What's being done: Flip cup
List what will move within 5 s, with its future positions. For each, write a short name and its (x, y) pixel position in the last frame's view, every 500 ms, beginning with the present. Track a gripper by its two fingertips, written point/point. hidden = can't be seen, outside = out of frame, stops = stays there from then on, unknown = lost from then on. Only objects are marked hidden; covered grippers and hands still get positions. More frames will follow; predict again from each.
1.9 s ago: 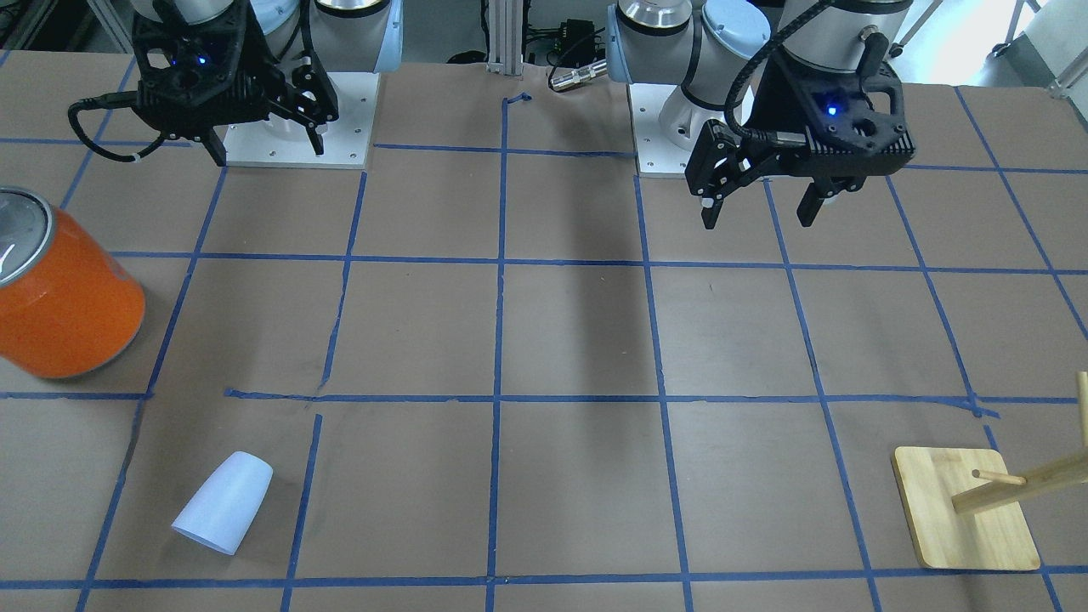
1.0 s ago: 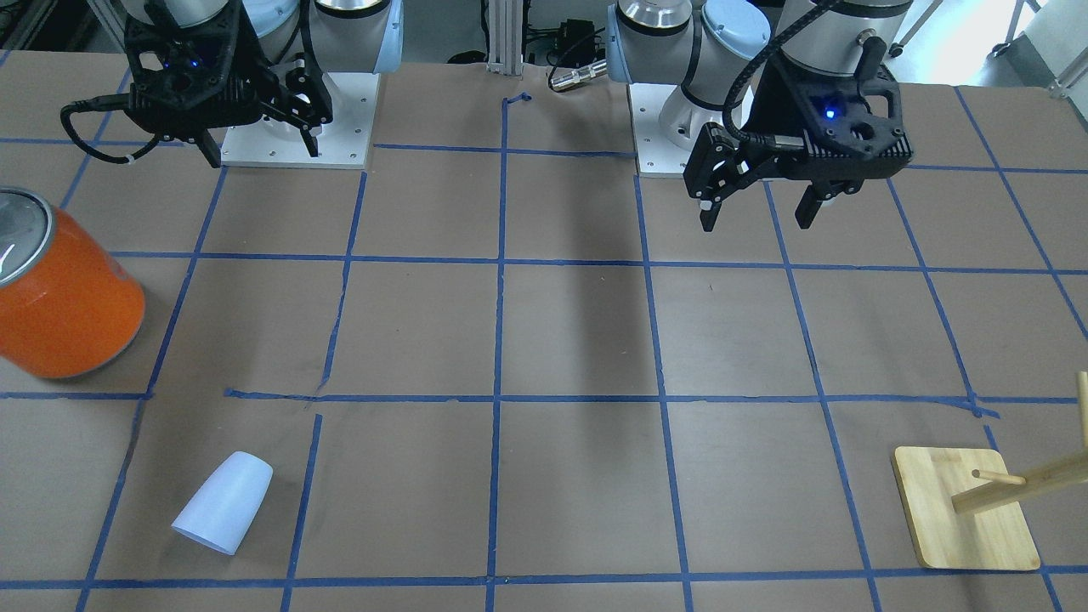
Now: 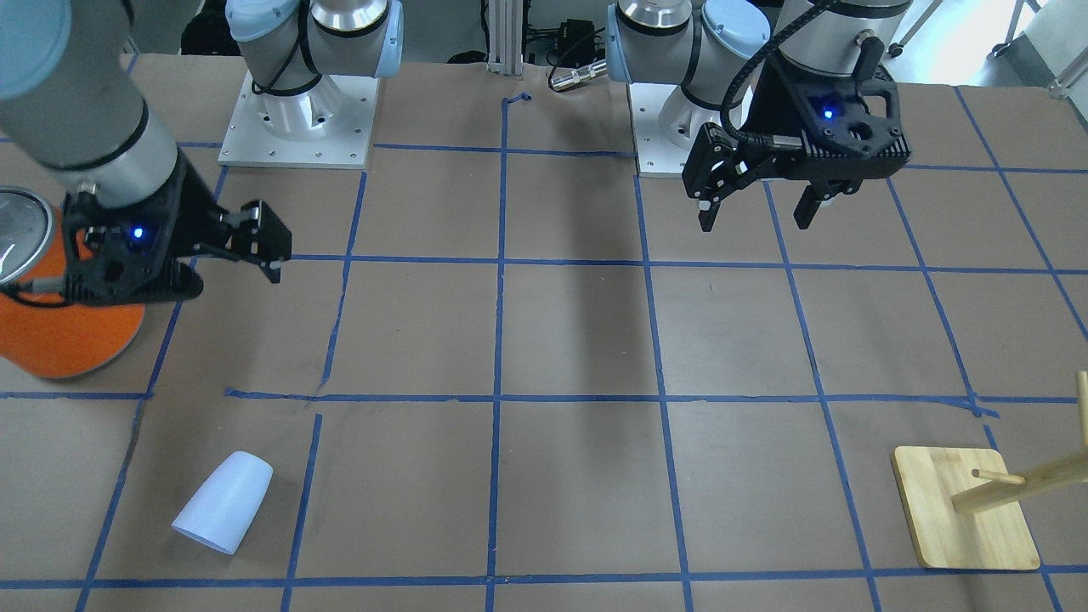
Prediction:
light blue cup: (224, 501) (224, 501) (225, 501) (228, 501) (242, 501) (256, 501) (336, 488) (451, 455) (497, 422) (513, 412) (527, 403)
robot's right gripper: (276, 273)/(184, 281) (260, 425)/(175, 429) (244, 477)/(174, 465) (253, 512)/(189, 492) (254, 524)/(196, 507) (261, 522)/(201, 519) (367, 478)/(306, 506) (492, 416)/(460, 467) (526, 388)/(523, 440) (542, 378)/(550, 428) (540, 374)/(547, 423)

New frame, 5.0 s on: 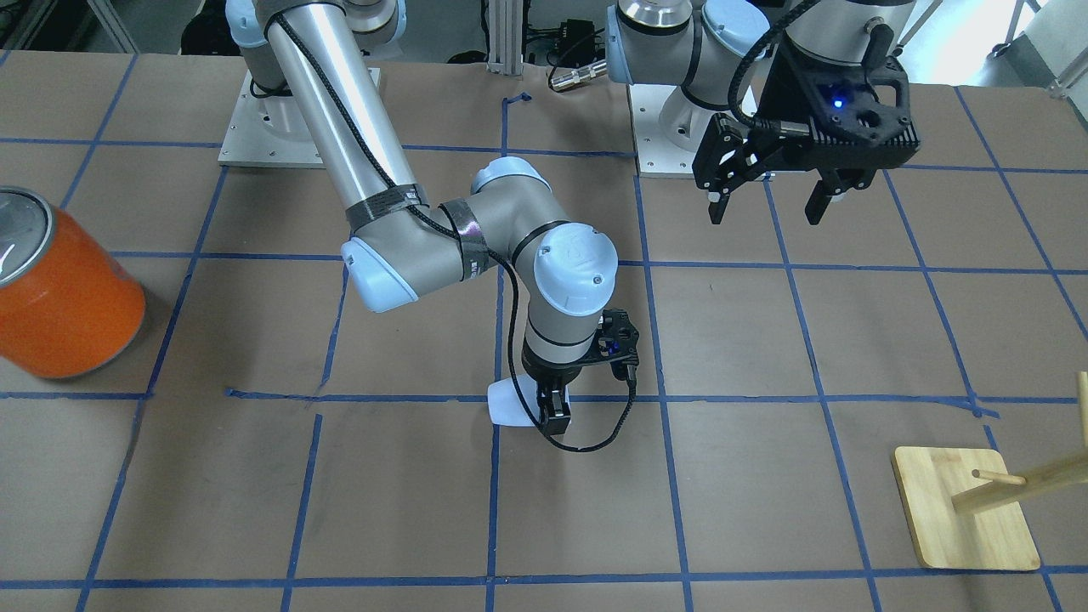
light blue cup: (527, 403) (532, 407) (534, 407) (535, 406) (536, 405) (536, 405) (536, 405) (536, 405) (537, 404) (539, 403) (562, 412)
robot's left gripper: (805, 220)/(717, 220) (806, 221)/(717, 221) (804, 222)/(716, 222) (773, 232)/(689, 226) (742, 282)/(676, 265) (695, 381)/(648, 372) (623, 404)/(587, 403) (578, 391)/(542, 396) (562, 402)/(528, 409) (544, 411)/(532, 414) (549, 419)/(546, 420)
robot's right gripper: (540, 373)/(548, 423) (541, 371)/(549, 429) (528, 323)/(528, 384) (425, 244)/(394, 307) (326, 192)/(254, 245) (313, 181)/(220, 218) (330, 168)/(233, 187) stops

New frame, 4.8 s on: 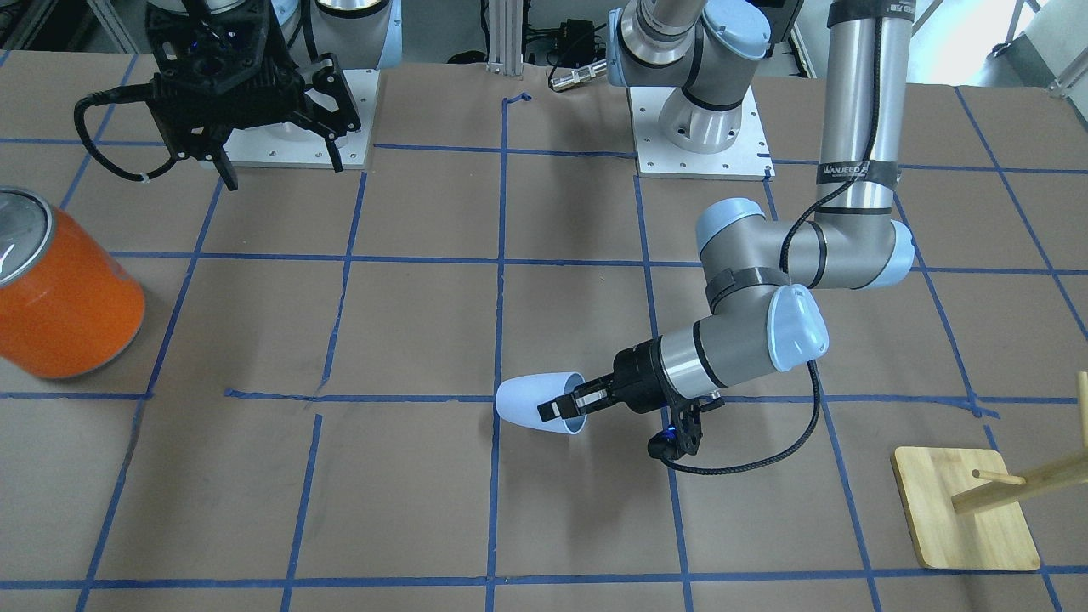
light blue cup: (541, 403) (602, 431) (677, 457) (754, 484) (797, 499) (792, 497) (787, 494) stops
robot's left gripper: (542, 414)/(539, 415) (591, 440)/(588, 442) (703, 449)/(699, 449) (779, 481)/(775, 480) (775, 504)/(771, 503) (767, 509)/(761, 508) (799, 506)/(735, 495) (804, 414)/(726, 406) (769, 279)/(684, 276) (790, 229)/(700, 227) (805, 229)/(716, 228)
robot's right gripper: (336, 168)/(240, 185) (335, 172)/(239, 189) (336, 174)/(240, 191) (337, 179)/(242, 193) (335, 187)/(239, 194) (335, 188)/(240, 195) (337, 192)/(242, 199) (353, 194)/(261, 204) (335, 205)/(240, 211) (318, 180)/(220, 185) (315, 172)/(214, 181)

